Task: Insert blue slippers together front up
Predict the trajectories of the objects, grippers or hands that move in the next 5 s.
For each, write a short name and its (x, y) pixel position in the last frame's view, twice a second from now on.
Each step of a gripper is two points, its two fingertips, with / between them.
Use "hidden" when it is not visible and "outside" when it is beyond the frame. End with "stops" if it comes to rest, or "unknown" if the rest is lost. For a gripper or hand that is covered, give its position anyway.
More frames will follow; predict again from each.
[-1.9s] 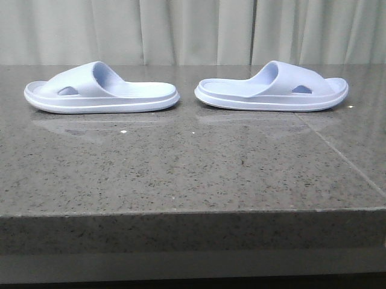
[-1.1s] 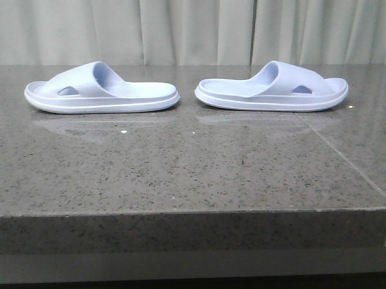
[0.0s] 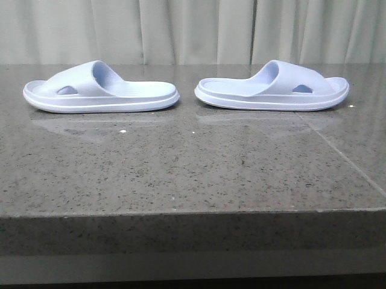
left gripper: outside outside outside outside outside outside outside outside (19, 47)/(0, 78) (29, 56)/(4, 88) (35, 74)/(8, 99)

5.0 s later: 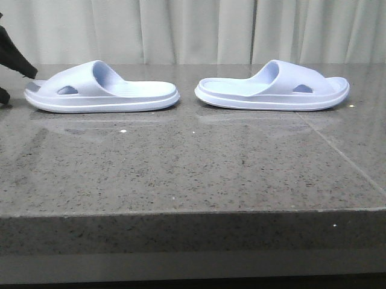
light blue slipper: (101, 92) (102, 92) (119, 91) (115, 92) (106, 92) (106, 92) (106, 92) (106, 92) (106, 92) (106, 92) (109, 90)
light blue slipper: (273, 90) (273, 90) (273, 90) (273, 90) (273, 90) (273, 90) (273, 90) (273, 90) (271, 89) (269, 89) (263, 74)
left gripper: (35, 75)/(8, 99) (43, 80)/(21, 100) (65, 81)/(53, 98) (56, 87)/(48, 95) (46, 87)/(37, 96) (45, 87)/(37, 96) (45, 87)/(36, 96) (45, 87)/(36, 96) (45, 87)/(36, 96) (45, 87)/(36, 96) (50, 83)/(41, 91)
right gripper: outside outside outside outside outside outside (371, 53)/(380, 68) (336, 73)/(355, 87) (328, 74)/(345, 89) (320, 76)/(336, 91) (319, 60)/(330, 71)

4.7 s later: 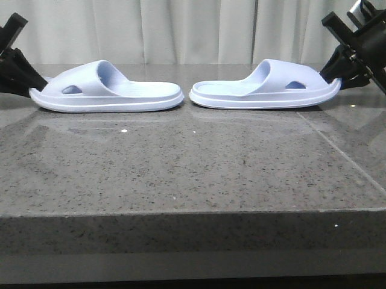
light blue slipper: (106, 92) (111, 89) (117, 86) (138, 78) (147, 66) (147, 66) (146, 70) (146, 75) (150, 83) (150, 89) (150, 91)
light blue slipper: (267, 89) (261, 66) (255, 43) (235, 49) (216, 47) (203, 48) (192, 52) (184, 57) (193, 63) (191, 68) (188, 67)
left gripper: (45, 86)/(37, 95) (53, 81)/(44, 89) (60, 76)/(52, 84) (84, 63)/(75, 70) (94, 45)/(84, 53) (95, 43)/(85, 50) (95, 45)/(85, 52) (97, 47)/(85, 56) (104, 52)/(82, 72) (100, 58)/(74, 90) (73, 53)/(46, 86)
right gripper: (322, 76)/(334, 87) (317, 49)/(328, 61) (312, 23)/(323, 35) (290, 28)/(301, 39) (273, 33)/(282, 44) (259, 37)/(268, 48) (246, 43)/(255, 53) (236, 47)/(246, 58) (244, 49)/(256, 66) (254, 51)/(268, 75) (278, 51)/(292, 75)

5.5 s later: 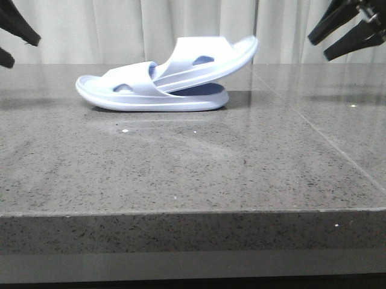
left gripper: (38, 41)/(12, 63) (5, 4)/(0, 27) outside outside outside outside outside outside outside outside outside

